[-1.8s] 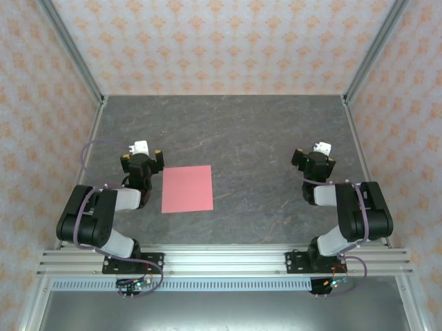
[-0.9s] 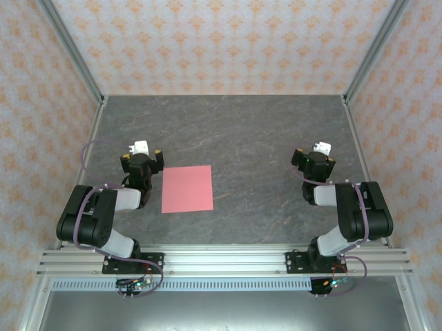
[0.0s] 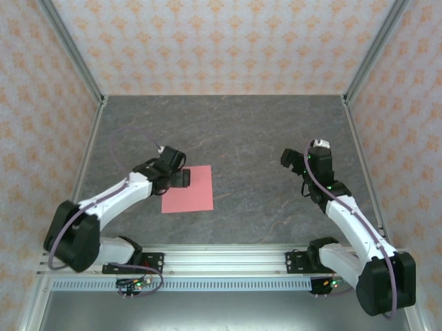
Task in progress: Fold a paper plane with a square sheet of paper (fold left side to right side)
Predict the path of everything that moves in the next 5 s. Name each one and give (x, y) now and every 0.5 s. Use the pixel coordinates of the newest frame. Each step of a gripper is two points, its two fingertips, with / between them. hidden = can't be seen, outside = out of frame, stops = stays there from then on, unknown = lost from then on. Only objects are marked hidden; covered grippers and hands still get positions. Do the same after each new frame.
pink paper sheet: (187, 189) (188, 189) (195, 188) (205, 187) (215, 186) (223, 185) (223, 185) (223, 185) (223, 185) (222, 184) (219, 184)
robot's left gripper: (161, 176)/(184, 176) (180, 184)/(201, 188) (189, 185)/(209, 188) (213, 180)/(233, 184) (209, 182)/(230, 184) (201, 194)/(220, 193) (202, 196)/(220, 195) (202, 196)/(220, 195) (202, 196)/(220, 195) (202, 196)/(220, 195) (194, 190)/(213, 188)
robot's right gripper: (289, 153)/(312, 161) (285, 159)/(308, 167) (285, 159)/(308, 168) (284, 160)/(307, 169) (264, 161)/(287, 167) (236, 159)/(259, 162) (230, 165)/(253, 167) (227, 172)/(249, 172) (226, 173)/(248, 172) (220, 178)/(240, 177) (222, 180)/(232, 180)

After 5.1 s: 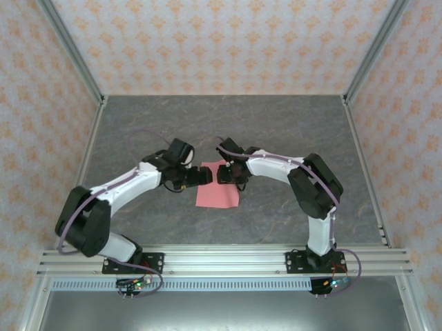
pink paper sheet: (218, 184) (224, 177) (226, 163) (229, 149) (230, 144) (229, 151) (221, 174) (216, 179) (217, 176) (220, 178) (222, 180)
robot's left gripper: (191, 184)/(210, 181) (174, 172)/(190, 163) (182, 154)/(194, 147) (195, 133)/(201, 135) (208, 134)/(211, 137) (210, 140)/(210, 140) (202, 173)/(202, 173) (199, 174)/(199, 174) (200, 172)/(200, 172) (200, 172)/(204, 171) (209, 172)/(217, 169)
robot's right gripper: (222, 180)/(231, 180) (227, 168)/(234, 170) (239, 144)/(243, 145) (244, 135)/(246, 133) (240, 138)/(242, 136) (243, 137)/(248, 135) (248, 147)/(263, 148) (245, 166)/(247, 167) (235, 174)/(236, 175) stops

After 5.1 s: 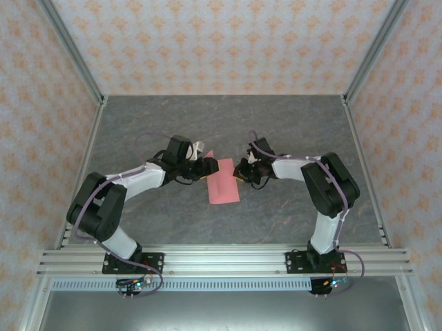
robot's left gripper: (211, 173)/(219, 169) (214, 173)/(222, 169) (217, 171)/(219, 170) (218, 171)/(219, 170) (208, 169)/(216, 166) (205, 180)/(216, 176) (210, 179)/(219, 176) stops
robot's right gripper: (234, 176)/(236, 177) (230, 161)/(236, 165) (222, 161)/(227, 166) (222, 167)/(223, 168) (225, 168)/(225, 168) (232, 170)/(232, 170) (234, 172)/(234, 172) (233, 171)/(238, 173) (239, 163)/(247, 166) stops

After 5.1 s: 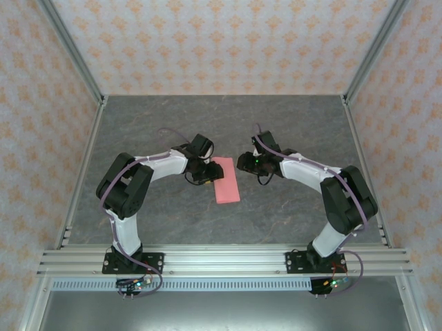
robot's right gripper: (240, 165)/(249, 168) (240, 165)/(249, 168) (240, 166)/(248, 168) (239, 167)/(248, 169) (239, 167)/(248, 169) (239, 167)/(248, 169) (239, 167)/(248, 170) (239, 167)/(247, 170) (236, 172)/(240, 173) (236, 178)/(237, 178) (234, 180)/(235, 180)

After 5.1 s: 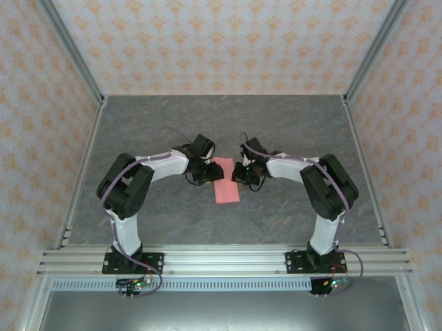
robot's left gripper: (213, 181)/(221, 179) (212, 181)/(222, 178) (211, 174)/(220, 172) (222, 177)/(228, 176) (218, 183)/(223, 181) (206, 181)/(212, 180) (220, 177)/(224, 175) (220, 180)/(224, 179) (220, 180)/(224, 179) (220, 180)/(224, 179) (220, 183)/(224, 182)
robot's right gripper: (234, 181)/(235, 181) (234, 181)/(236, 181) (234, 181)/(236, 181) (234, 181)/(236, 181) (234, 181)/(236, 182) (234, 181)/(236, 181) (234, 181)/(236, 181) (233, 181)/(235, 181) (230, 159)/(231, 160) (227, 164)/(228, 164) (228, 166)/(229, 167)

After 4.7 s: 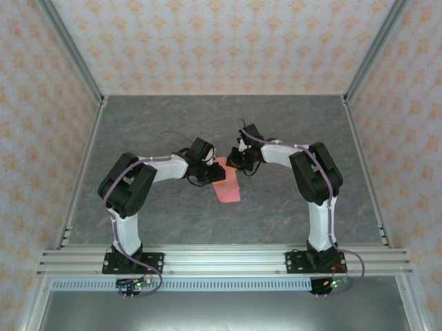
pink paper sheet: (225, 180) (226, 181) (229, 182) (231, 182) (231, 182) (233, 183) stops
robot's left gripper: (221, 180)/(224, 179) (220, 187)/(224, 187) (226, 196)/(230, 196) (230, 204)/(234, 204) (230, 209)/(233, 210) (220, 188)/(224, 187) (228, 187)/(232, 186) (228, 188)/(231, 187) (228, 188)/(232, 187) (229, 183)/(233, 183) (228, 181)/(232, 181)
robot's right gripper: (228, 166)/(229, 166) (228, 166)/(229, 167) (228, 167)/(229, 168) (228, 167)/(229, 168) (228, 167)/(229, 168) (233, 168)/(234, 169) (234, 169)/(235, 169) (231, 156)/(236, 158) (243, 191)/(245, 192) (246, 197)/(249, 198) (247, 197)/(249, 198)

